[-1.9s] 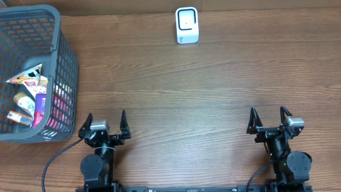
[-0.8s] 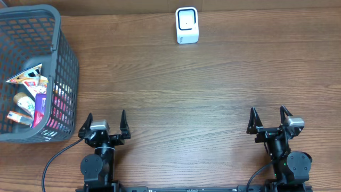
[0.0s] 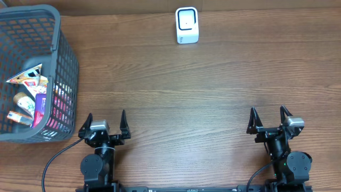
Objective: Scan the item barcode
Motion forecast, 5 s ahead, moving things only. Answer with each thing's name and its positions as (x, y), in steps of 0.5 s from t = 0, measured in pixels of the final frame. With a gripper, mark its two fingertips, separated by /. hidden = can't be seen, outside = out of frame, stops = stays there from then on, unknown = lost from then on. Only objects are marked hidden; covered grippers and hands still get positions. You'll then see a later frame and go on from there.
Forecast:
robot's left gripper: (92, 114)/(120, 111) (92, 114)/(120, 111) (92, 114)/(120, 111) (92, 114)/(120, 111) (92, 114)/(120, 111) (92, 114)/(120, 111) (92, 114)/(120, 111) (92, 114)/(120, 111) (107, 103)/(137, 115) (95, 76)/(130, 89) (73, 56)/(110, 59)

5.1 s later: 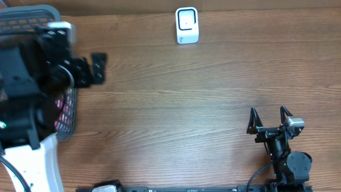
pink and purple packet: (52, 107) (52, 107) (52, 107) (52, 107) (52, 107) (46, 98) (29, 76) (33, 44) (113, 42) (192, 80) (194, 95)
robot's left gripper: (62, 57)/(98, 54) outside/(1, 57) outside/(21, 72) (27, 111)/(49, 94) (32, 115)/(53, 98) (46, 114)/(46, 113) (21, 80)/(21, 80) outside (111, 44)/(111, 44) (190, 80)/(190, 80) (171, 81)/(195, 82)

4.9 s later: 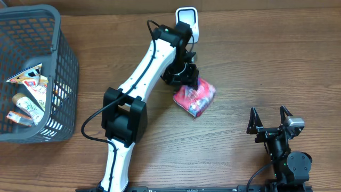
robot's left gripper: (178, 86)/(195, 87) (140, 34)/(168, 32) outside/(9, 36) outside outside/(21, 73) (8, 87)/(29, 67) (24, 93)/(44, 76) (27, 95)/(45, 80) (14, 95)/(36, 76) (29, 110)/(51, 92) (26, 120)/(45, 102)

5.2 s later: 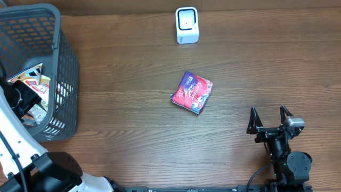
pale yellow snack bag: (37, 86) (39, 87) (39, 87) (39, 87) (38, 85) (38, 81) (30, 75) (17, 67) (63, 84) (126, 105) (139, 109)
robot's left gripper: (25, 120)/(37, 107) (45, 125)/(45, 125) (14, 105)/(34, 81) (27, 100)/(43, 82) (40, 94)/(52, 82) (48, 90)/(48, 90) (10, 60)/(10, 60) outside (38, 56)/(39, 56) (105, 55)/(105, 55) (133, 80)/(134, 80)

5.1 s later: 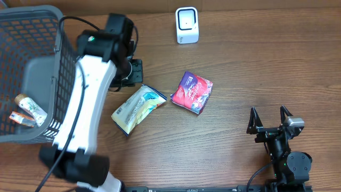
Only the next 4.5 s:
pink and purple packet: (192, 92) (192, 92) (200, 90) stops
pale yellow snack bag: (139, 109) (139, 109) (153, 108) (157, 108) stops
robot's left gripper: (131, 82)/(131, 82) (131, 101)/(131, 101) (155, 102)/(155, 102) (147, 55)/(152, 54) (43, 51)/(78, 37) outside/(29, 43) outside/(15, 51) outside/(19, 65) (18, 105)/(36, 84) (26, 115)/(42, 96)

